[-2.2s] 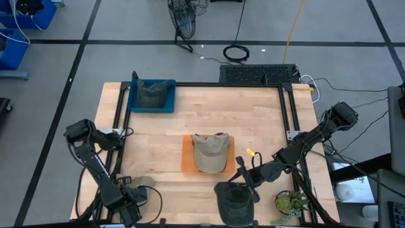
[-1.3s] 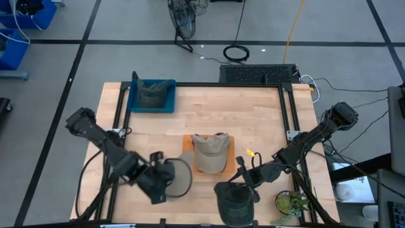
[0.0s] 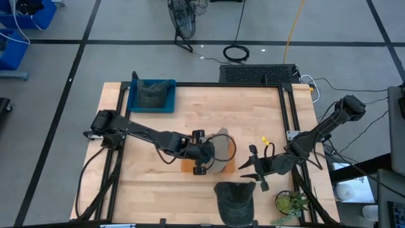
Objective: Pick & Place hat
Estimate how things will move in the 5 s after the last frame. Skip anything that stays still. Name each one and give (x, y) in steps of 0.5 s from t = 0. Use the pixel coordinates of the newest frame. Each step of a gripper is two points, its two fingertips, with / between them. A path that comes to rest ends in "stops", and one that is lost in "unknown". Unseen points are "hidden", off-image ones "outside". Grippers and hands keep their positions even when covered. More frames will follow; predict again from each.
robot's left gripper: (210, 150)/(210, 152) (213, 153)/(213, 158) (210, 150)/(210, 156) (204, 144)/(205, 149) (189, 141)/(189, 142) (187, 142)/(188, 143) (187, 142)/(188, 143) (188, 144)/(188, 144) (189, 145)/(190, 148) (190, 145)/(191, 148) (194, 150)/(195, 152)
robot's right gripper: (240, 176)/(239, 170) (239, 174)/(237, 168) (233, 169)/(233, 162) (221, 164)/(220, 158) (212, 164)/(211, 158) (217, 165)/(217, 159) (210, 164)/(210, 158) (209, 160)/(209, 155) (211, 162)/(212, 157) (215, 170)/(214, 165) (218, 169)/(217, 162)

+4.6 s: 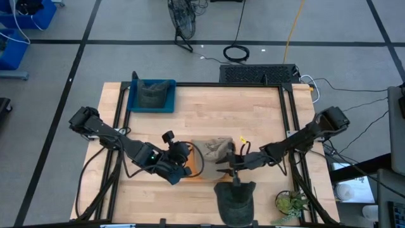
dark green baseball cap: (235, 203) (235, 203) (235, 203) (235, 203) (235, 203) (235, 203) (235, 203) (236, 203) (239, 202) (242, 201) (249, 196)
robot's left gripper: (191, 146)/(192, 148) (195, 147)/(196, 150) (202, 137)/(203, 140) (193, 124)/(194, 126) (187, 120)/(188, 122) (189, 132)/(189, 135) (184, 130)/(183, 133) stops
robot's right gripper: (215, 170)/(215, 164) (218, 167)/(218, 160) (218, 154)/(219, 148) (229, 162)/(228, 156) (234, 194)/(232, 186) (239, 210)/(237, 202) (241, 209)/(240, 202) (243, 209)/(242, 205) (245, 203)/(245, 203) (247, 204)/(247, 204) (254, 198)/(254, 197)

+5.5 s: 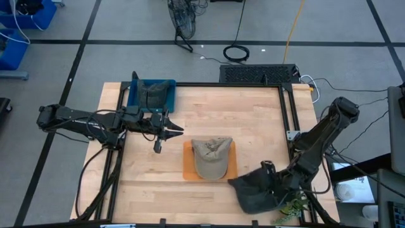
dark green baseball cap: (255, 192) (260, 184) (264, 176) (259, 150) (253, 119) (236, 104) (223, 96) (210, 98) (203, 105) (201, 108) (200, 109)
robot's left gripper: (185, 130)/(184, 133) (185, 130)/(184, 133) (185, 130)/(184, 133) (185, 130)/(184, 133) (185, 131)/(184, 134) (185, 130)/(184, 133) (183, 117)/(184, 120) (179, 100)/(180, 102) (185, 104)/(185, 106) (195, 103)/(195, 110) (197, 105)/(197, 115)
robot's right gripper: (260, 190)/(260, 190) (266, 180)/(266, 180) (269, 179)/(269, 179) (264, 148)/(264, 148) (258, 120)/(258, 120) (239, 102)/(239, 102) (228, 99)/(228, 99) (214, 99)/(214, 99) (207, 105)/(207, 104) (204, 110)/(204, 110) (203, 109)/(203, 109)

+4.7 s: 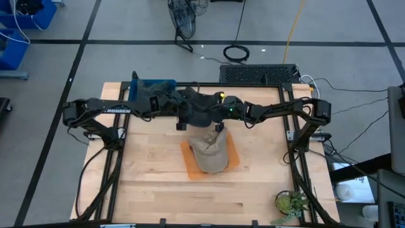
dark green baseball cap: (201, 108) (200, 109) (199, 106) (184, 99) (164, 97) (156, 95) (155, 92) (160, 96) (163, 99) stops
robot's left gripper: (195, 105)/(195, 115) (199, 108)/(198, 116) (198, 108)/(198, 110) (186, 99)/(186, 99) (161, 96)/(161, 96) (157, 94)/(157, 95) (153, 89)/(153, 90) (155, 89)/(156, 91) (163, 92)/(166, 98) (177, 113)/(177, 120) (180, 114)/(181, 126)
robot's right gripper: (205, 109)/(205, 109) (203, 111)/(203, 110) (203, 110)/(203, 110) (206, 102)/(206, 101) (207, 98)/(207, 97) stops

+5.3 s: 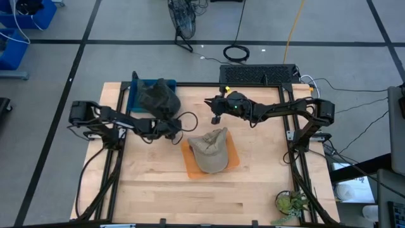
dark green baseball cap: (160, 100) (159, 99) (158, 98) (157, 98) (154, 97) (149, 96) (151, 96) (152, 94) (152, 93) (153, 92) (150, 92)
robot's left gripper: (176, 109)/(177, 122) (174, 106)/(176, 115) (173, 107)/(174, 112) (170, 105)/(170, 107) (162, 101)/(163, 102) (155, 104)/(155, 104) (152, 104)/(152, 105) (144, 98)/(144, 98) (150, 95)/(151, 96) (152, 93)/(152, 94) (151, 92)/(152, 93)
robot's right gripper: (204, 99)/(204, 99) (204, 104)/(204, 103) (204, 104)/(204, 104) (204, 105)/(204, 104) (205, 106)/(205, 105) stops

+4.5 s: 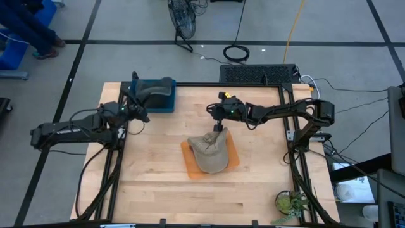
robot's left gripper: (152, 93)/(152, 94) (151, 92)/(152, 93) (158, 97)/(158, 98) (152, 94)/(153, 95) (148, 90)/(150, 92) (148, 90)/(150, 92) (152, 96)/(158, 103) (147, 97)/(151, 101) (153, 97)/(154, 98) (148, 92)/(149, 93) (151, 93)/(151, 93)

